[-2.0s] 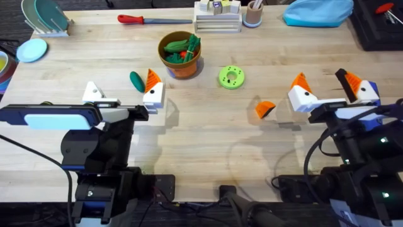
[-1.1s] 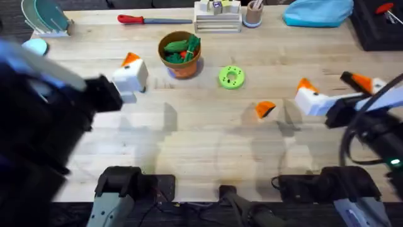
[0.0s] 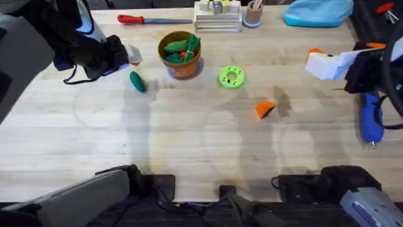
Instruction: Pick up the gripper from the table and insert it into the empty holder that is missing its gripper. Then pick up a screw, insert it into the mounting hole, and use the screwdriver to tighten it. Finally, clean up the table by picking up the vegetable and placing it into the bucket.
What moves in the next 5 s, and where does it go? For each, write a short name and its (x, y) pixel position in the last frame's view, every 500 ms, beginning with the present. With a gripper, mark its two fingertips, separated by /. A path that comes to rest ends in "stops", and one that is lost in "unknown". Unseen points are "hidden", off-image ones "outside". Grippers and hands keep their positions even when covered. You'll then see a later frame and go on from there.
left gripper: (93, 55)/(138, 64) (91, 48)/(144, 52) (123, 28)/(181, 42) (159, 23)/(218, 52) (195, 17)/(255, 62) (194, 47)/(252, 96) (183, 79)/(235, 124) (183, 88)/(230, 130) stops
right gripper: (311, 50)/(356, 46) (311, 50)/(356, 46) (311, 50)/(356, 46) (311, 50)/(356, 46) (311, 50)/(356, 46) (311, 50)/(356, 46) (311, 50)/(356, 46) (311, 50)/(356, 46) (301, 62)/(343, 58) (284, 82)/(321, 77) (267, 102)/(300, 96)

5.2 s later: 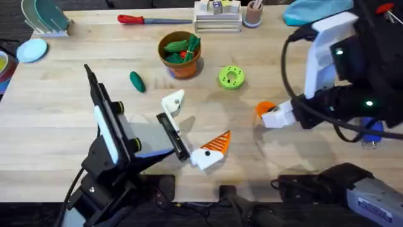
orange gripper finger with black pad: (265, 109) (265, 109) (265, 109) (264, 109) (239, 74) (208, 86) (195, 102) (190, 98) (182, 98) (178, 98) (176, 97)
left gripper: (183, 90)/(230, 131) (183, 91)/(230, 129) (184, 92)/(230, 129) (184, 92)/(230, 129) (184, 92)/(230, 129) (184, 92)/(230, 129) (184, 92)/(230, 129) (177, 89)/(226, 121) (173, 88)/(222, 115) (170, 88)/(221, 112) (169, 87)/(219, 111)
right gripper: (260, 110)/(291, 103) (258, 108)/(283, 106) (262, 108)/(275, 110) (264, 107)/(269, 112) (238, 71)/(242, 77) (210, 81)/(214, 87) (203, 95)/(207, 100) (197, 90)/(201, 96) (185, 91)/(189, 97) (177, 91)/(182, 97) (175, 90)/(179, 96)

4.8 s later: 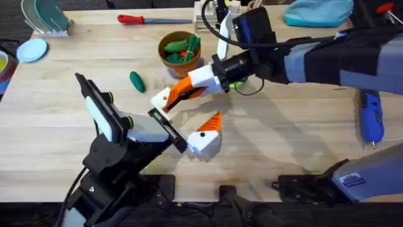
orange gripper finger with black pad: (176, 98) (176, 96) (186, 103) stops
left gripper: (169, 87)/(220, 111) (168, 86)/(219, 110) (206, 95)/(228, 124) (207, 95)/(228, 125) (207, 95)/(229, 125) (206, 95)/(229, 125) (206, 95)/(229, 125) (203, 93)/(227, 123) (203, 94)/(227, 123) (205, 96)/(229, 125) (205, 97)/(229, 125)
right gripper: (175, 90)/(179, 96) (174, 89)/(178, 95) (165, 100)/(179, 105) (170, 91)/(187, 99) (177, 88)/(192, 97) (186, 91)/(195, 98) (194, 93)/(198, 98) (190, 92)/(194, 98) (186, 92)/(192, 99) (187, 79)/(199, 88) (201, 63)/(216, 70)

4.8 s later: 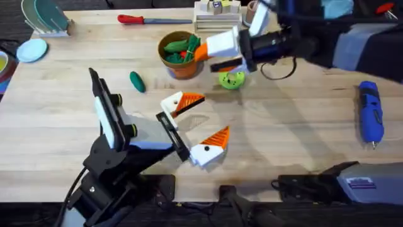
small black screw: (228, 79) hidden hidden hidden hidden (227, 76) (220, 54) (203, 71) (187, 89) (178, 94) (175, 95)
right gripper: (195, 57)/(211, 68) (210, 70)/(225, 74) (222, 81)/(235, 78) (224, 81)/(232, 79) (226, 80)/(230, 79) (225, 74)/(229, 73) (218, 51)/(222, 50) (202, 68)/(205, 68) (185, 85)/(189, 87) (177, 90)/(180, 92) (173, 92)/(177, 93)

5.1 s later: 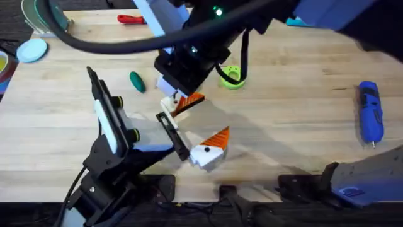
orange gripper finger with black pad: (187, 103) (187, 103) (187, 103) (187, 103) (187, 103) (187, 103) (187, 103) (187, 103) (189, 105) (197, 115) (196, 114)
small black screw: (175, 95) (176, 97) (175, 101) (175, 101) (176, 101) (176, 101) (176, 101) (176, 101) (178, 104) (185, 116) (184, 115)
left gripper: (205, 96)/(229, 126) (205, 96)/(229, 126) (205, 96)/(229, 126) (205, 96)/(229, 126) (205, 96)/(229, 126) (205, 96)/(229, 126) (205, 96)/(229, 126) (205, 96)/(229, 126) (207, 99)/(226, 123) (214, 108)/(216, 110) (212, 106)/(214, 108)
right gripper: (174, 92)/(178, 93) (175, 94)/(179, 95) (173, 98)/(178, 98) (180, 94)/(193, 79) (205, 96)/(226, 66) (254, 125)/(276, 85) (268, 141)/(288, 108) (265, 151)/(282, 113) (264, 155)/(280, 112) (267, 148)/(284, 107) (279, 109)/(309, 84)

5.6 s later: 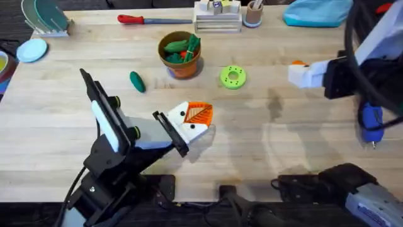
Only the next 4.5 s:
blue electric screwdriver: (371, 113) (371, 113) (371, 113) (371, 113) (371, 113) (371, 113) (368, 113) (364, 112) (368, 104) (394, 72)
right gripper: (293, 62)/(339, 55) (322, 77)/(369, 75) (347, 90)/(394, 93) (356, 98)/(401, 99) (353, 99)/(394, 101) (349, 100)/(387, 103) (351, 100)/(380, 104) (353, 98)/(375, 105) (354, 97)/(376, 105) outside

